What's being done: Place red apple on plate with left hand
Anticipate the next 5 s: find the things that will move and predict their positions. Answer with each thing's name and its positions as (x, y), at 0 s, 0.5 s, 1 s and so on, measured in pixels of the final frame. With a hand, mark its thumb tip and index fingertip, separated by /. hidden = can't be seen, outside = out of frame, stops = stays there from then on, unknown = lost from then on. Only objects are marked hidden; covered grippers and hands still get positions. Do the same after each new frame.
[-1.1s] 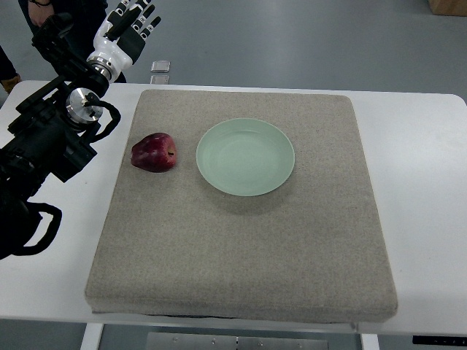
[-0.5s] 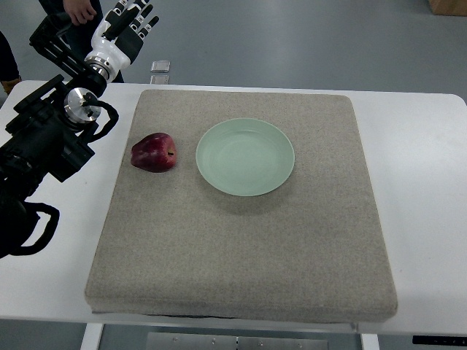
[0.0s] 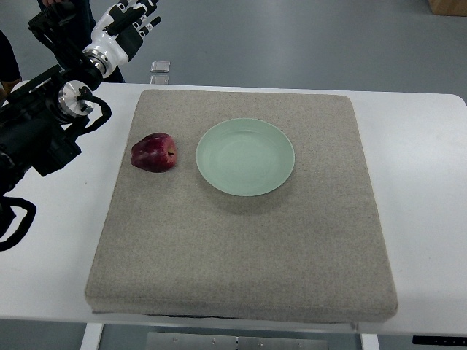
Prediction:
red apple: (154, 152) (154, 152) (154, 152) (154, 152) (154, 152) (154, 152) (155, 152) (160, 145) (185, 111) (224, 125) (238, 141)
black and white robot hand: (142, 9)/(133, 0) (161, 53)/(162, 25) (180, 96)/(191, 49) (165, 138)/(193, 94) (154, 161)/(188, 120) (147, 171)/(182, 131) (147, 170)/(180, 132) (155, 163)/(182, 132) (180, 131)/(207, 95) (218, 146)/(247, 110) (232, 162)/(260, 127)

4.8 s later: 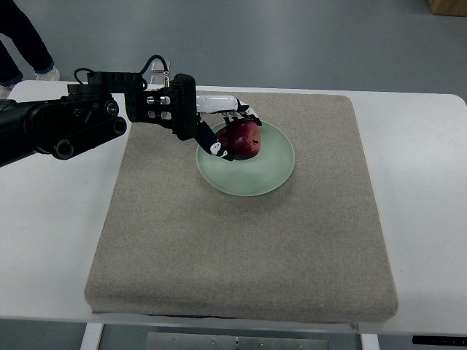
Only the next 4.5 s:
red apple: (239, 139) (236, 145) (231, 149) stops
black and white robot hand: (232, 160)/(261, 125) (231, 165)/(258, 130) (229, 167)/(260, 124) (238, 139)/(268, 87) (232, 39)/(225, 14) outside (125, 0)/(115, 0) (134, 1)/(124, 0) (138, 4)/(127, 0) (139, 5)/(128, 0)

